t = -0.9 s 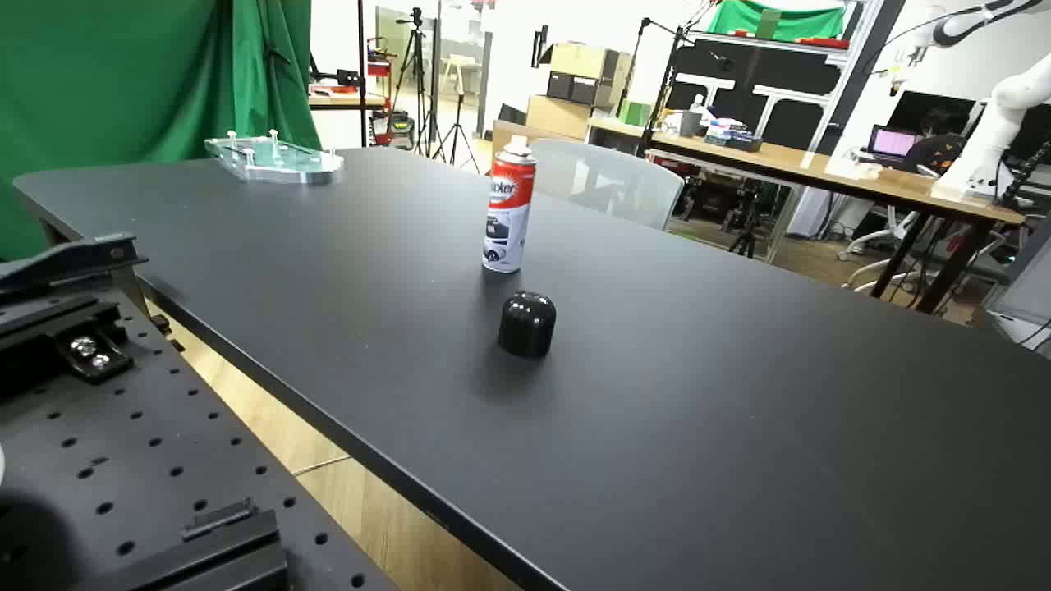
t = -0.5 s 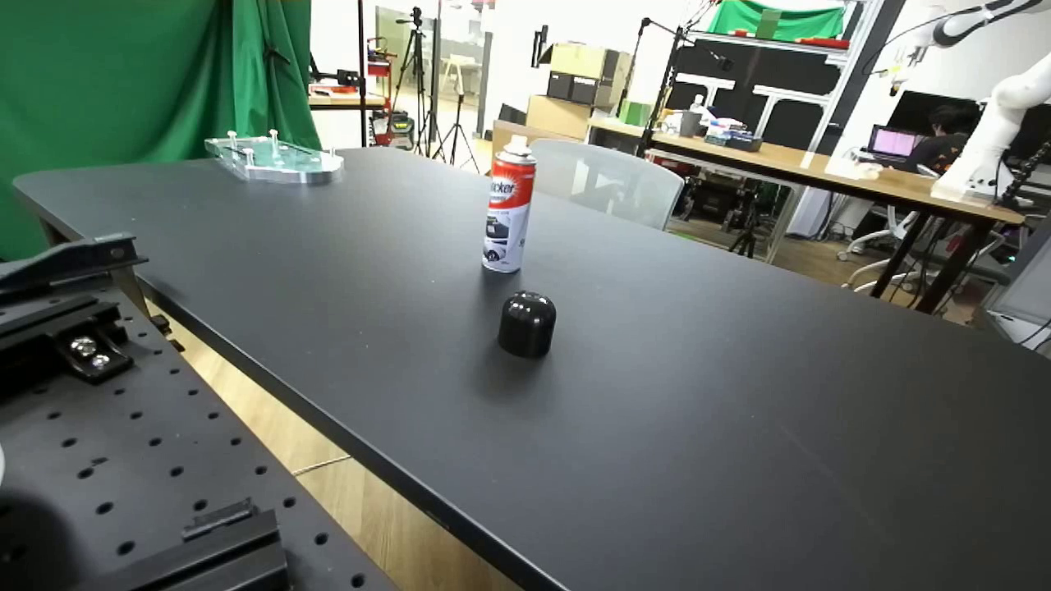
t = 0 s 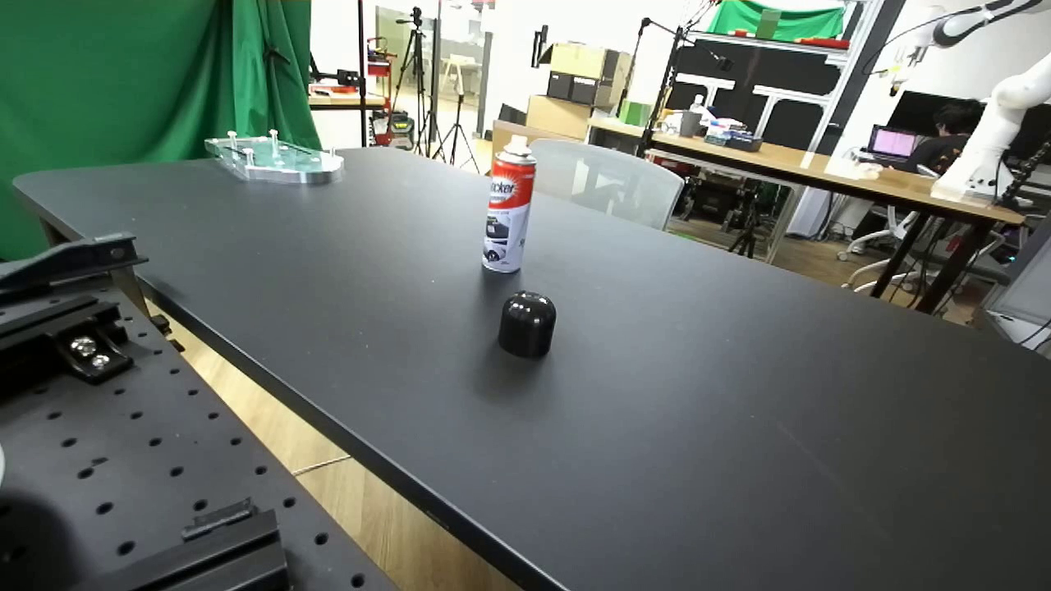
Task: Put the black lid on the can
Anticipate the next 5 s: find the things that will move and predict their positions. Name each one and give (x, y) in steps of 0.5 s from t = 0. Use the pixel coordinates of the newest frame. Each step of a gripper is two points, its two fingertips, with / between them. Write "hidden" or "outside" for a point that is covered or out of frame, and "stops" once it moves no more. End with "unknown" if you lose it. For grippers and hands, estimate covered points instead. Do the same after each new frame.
black lid: (527, 325) (527, 325) (527, 325) (527, 325) (527, 325) (527, 325) (527, 325) (527, 325) (529, 316) (542, 246) (555, 176)
black Robotiq gripper: outside outside (455, 43)/(599, 64) (468, 55)/(608, 73) (492, 149)/(609, 165) (495, 228)/(596, 245) (478, 274)/(573, 298) (481, 295)/(567, 323) (496, 297)/(558, 321) (511, 232)/(571, 251) (526, 167)/(584, 181)

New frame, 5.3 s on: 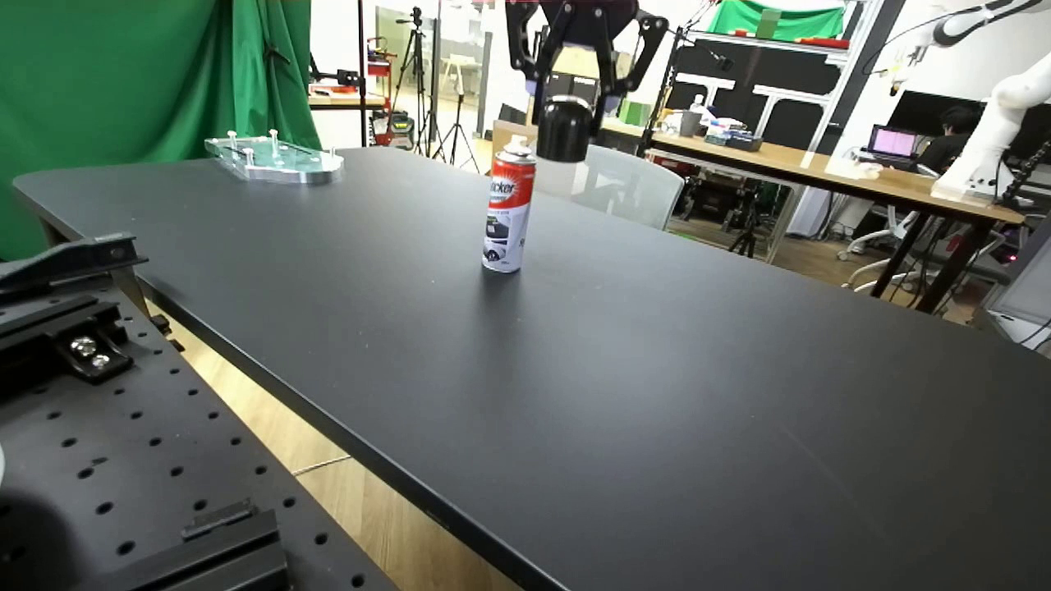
black lid: (563, 130) (542, 91) (528, 103) (518, 114) (516, 116) (524, 124) (521, 135) (514, 136) (516, 136) (519, 141) (523, 145)
black Robotiq gripper: (535, 123)/(593, 135) (516, 84)/(569, 96) (505, 98)/(554, 108) (495, 107)/(543, 118) (493, 110)/(541, 120) (500, 118)/(549, 129) (498, 128)/(545, 140) (491, 128)/(539, 140) (493, 128)/(540, 140) (490, 124)/(549, 138) (488, 121)/(558, 137)

